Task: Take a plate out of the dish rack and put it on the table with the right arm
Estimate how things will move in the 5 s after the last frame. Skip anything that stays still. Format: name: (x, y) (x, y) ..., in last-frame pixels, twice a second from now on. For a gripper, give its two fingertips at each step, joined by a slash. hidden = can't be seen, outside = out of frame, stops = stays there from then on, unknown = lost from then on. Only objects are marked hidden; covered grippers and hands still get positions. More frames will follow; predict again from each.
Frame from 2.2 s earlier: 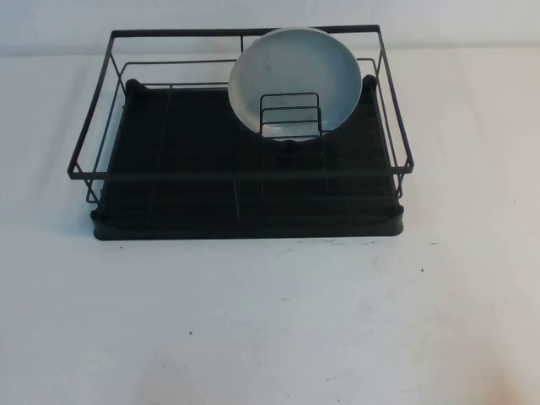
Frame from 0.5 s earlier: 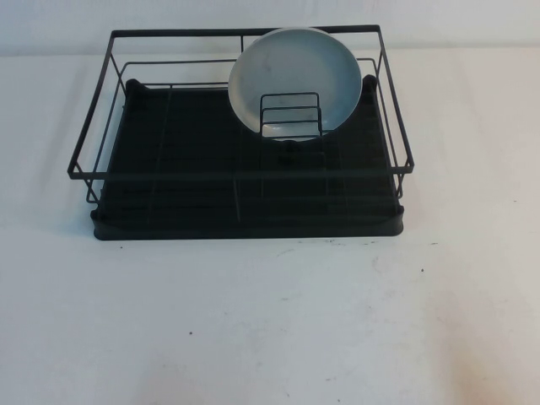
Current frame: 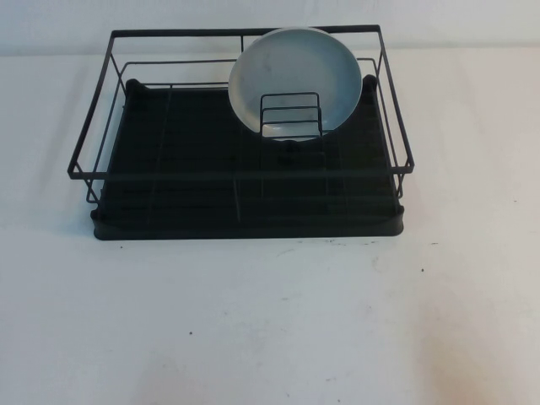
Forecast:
light grey-blue plate: (294, 84) (294, 84) (294, 84) (294, 84) (295, 84) (295, 84) (295, 84) (291, 69) (287, 53) (303, 48) (323, 76)
robot's right gripper: outside outside (417, 54)/(417, 54) (331, 37)/(347, 31) (335, 48)/(355, 31) (334, 53)/(355, 37) (334, 62)/(352, 48) (343, 52)/(344, 51) (341, 26)/(342, 25) outside (409, 0)/outside

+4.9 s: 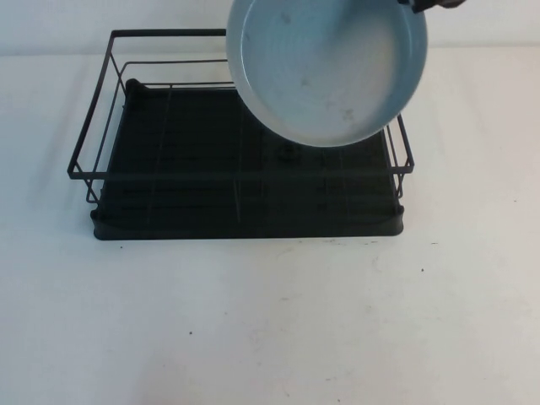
light grey-blue plate: (327, 50) (309, 182) (281, 287) (280, 299) stops
robot's right gripper: outside (393, 145)/(393, 145) (358, 268)/(359, 268) (352, 284)/(353, 284) (342, 286)/(368, 286) (416, 262)/(417, 262) (524, 283)/(524, 283) outside outside outside outside

